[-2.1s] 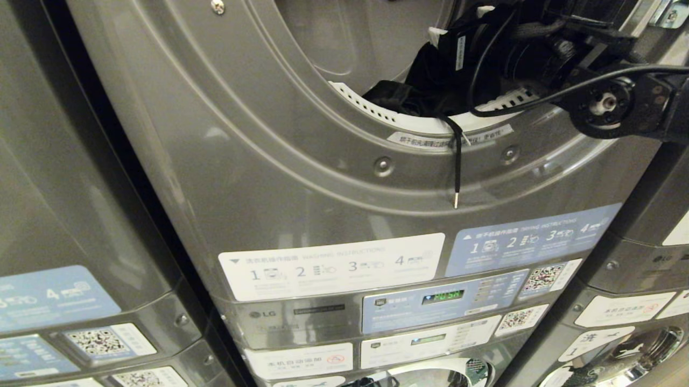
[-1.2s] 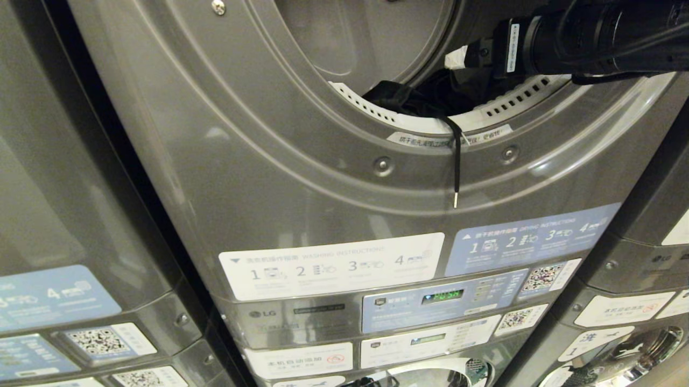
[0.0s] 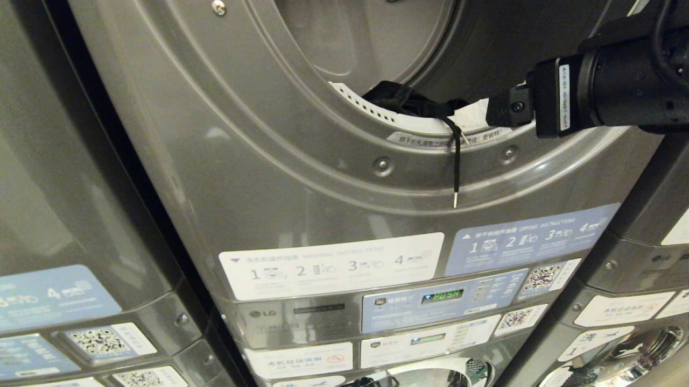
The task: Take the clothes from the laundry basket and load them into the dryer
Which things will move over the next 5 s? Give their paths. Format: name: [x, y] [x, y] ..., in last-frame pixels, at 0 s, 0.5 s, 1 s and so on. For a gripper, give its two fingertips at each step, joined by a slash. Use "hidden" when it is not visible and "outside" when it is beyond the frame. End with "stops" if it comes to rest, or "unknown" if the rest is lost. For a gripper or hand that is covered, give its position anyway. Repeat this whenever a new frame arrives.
robot's right gripper: [458, 109]/[526, 94] [446, 157]/[515, 138] [431, 183]/[499, 168] [423, 189]/[491, 175] [420, 191]/[481, 178] [449, 186]/[453, 185] [460, 166]/[463, 166] [456, 76]/[459, 76] [428, 76]/[436, 75] [411, 76]/[452, 72] [421, 53]/[478, 50]

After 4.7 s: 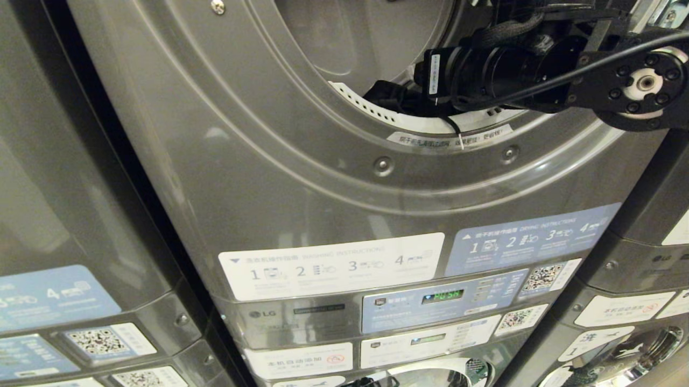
robot's right gripper: [412, 66]/[460, 63] [426, 57]/[487, 54] [438, 48]/[503, 53] [468, 96]/[522, 94] [559, 160]/[561, 160] [630, 277]/[633, 276] [673, 383]/[675, 382] outside outside stops

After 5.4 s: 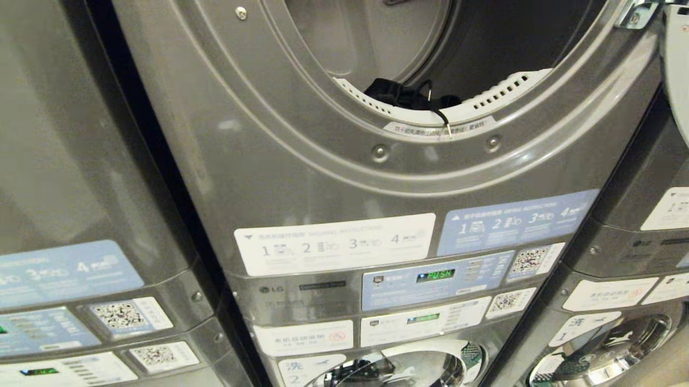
black garment with drawstring: [409, 96] [402, 85] [398, 82] [371, 83] [320, 84] [271, 85] [221, 86] [183, 86] [170, 86] [174, 85] [195, 80]
round glass dryer door: [678, 65] [655, 75] [650, 75] [635, 79] [606, 84] [574, 87] [539, 88] [510, 88] [496, 88] [497, 86] [492, 70]

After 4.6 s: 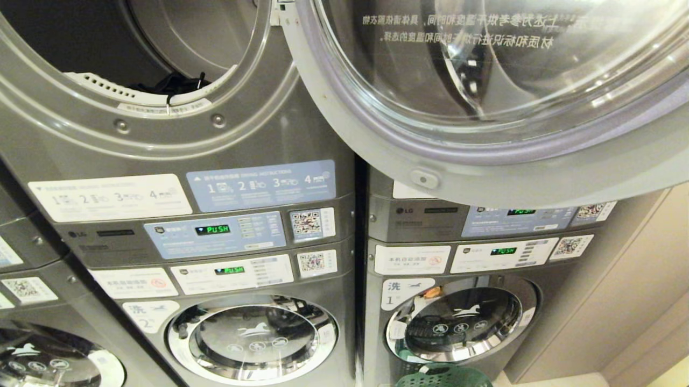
black garment with drawstring: [174, 85] [201, 79] [203, 77] [203, 76] [203, 76] [203, 76] [203, 76] [203, 76] [203, 76] [203, 76] hidden
round glass dryer door: [497, 86] [490, 66] [489, 63] [489, 62] [489, 62] [489, 62] [488, 64] [481, 72] [425, 79] [276, 84] [159, 82]
robot's right gripper: outside outside outside outside outside [665, 69]/[667, 69] [634, 77]/[636, 77] [599, 70]/[601, 69] [495, 94]/[496, 92] [300, 68]/[303, 67] [125, 79]/[130, 77]

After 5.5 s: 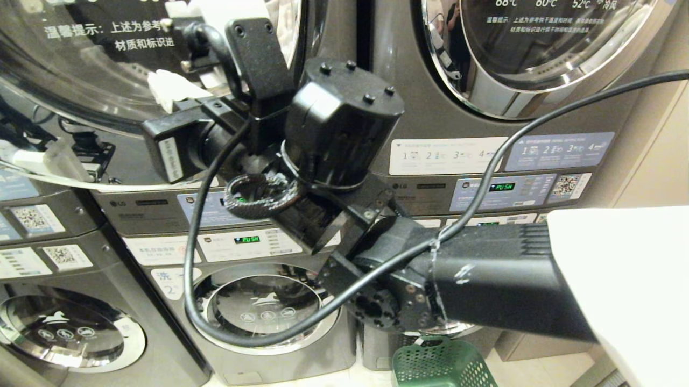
round glass dryer door: [142, 73] [142, 73] [142, 73] [142, 73] [142, 73] [142, 73] [142, 73] [138, 81] [127, 105] stops
robot's right gripper: [169, 74]/[173, 74] [337, 69]/[339, 69] [574, 154]/[577, 153] [659, 313]/[662, 312] outside outside stops

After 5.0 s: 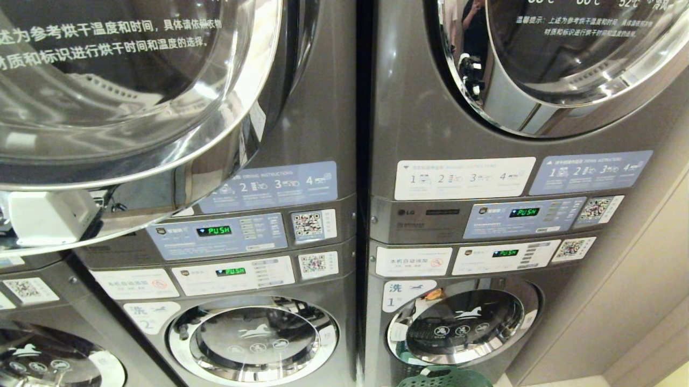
round glass dryer door: [127, 106] [127, 106] [129, 100] [131, 92] [132, 86] [135, 76] [137, 72] [137, 72] [137, 71] [140, 66] [144, 62]

